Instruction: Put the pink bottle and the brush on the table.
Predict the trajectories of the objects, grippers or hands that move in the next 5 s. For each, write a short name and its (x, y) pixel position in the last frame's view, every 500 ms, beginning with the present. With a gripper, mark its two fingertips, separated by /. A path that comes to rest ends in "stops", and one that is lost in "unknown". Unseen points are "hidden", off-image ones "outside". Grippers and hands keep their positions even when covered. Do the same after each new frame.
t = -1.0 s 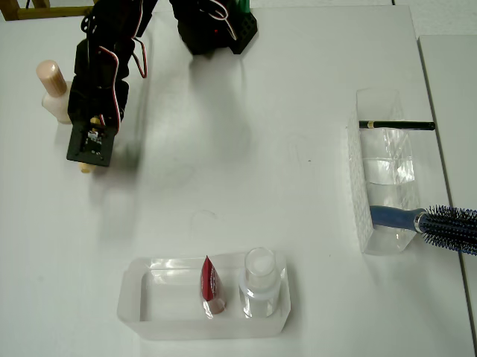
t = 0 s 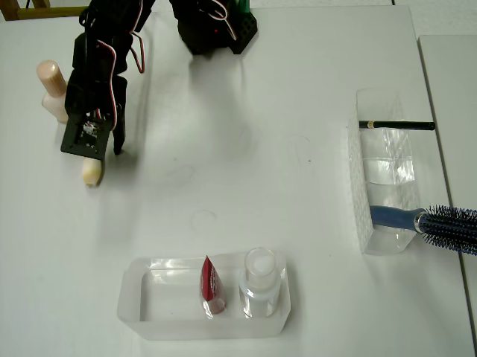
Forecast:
gripper: (88, 145)/(115, 150) (77, 141)/(120, 150) (58, 132)/(116, 150) (83, 149)/(133, 176) (139, 163)/(160, 170) (187, 142)/(187, 142) (203, 136)/(203, 136) (208, 132)/(208, 132) (209, 129)/(209, 129) stops

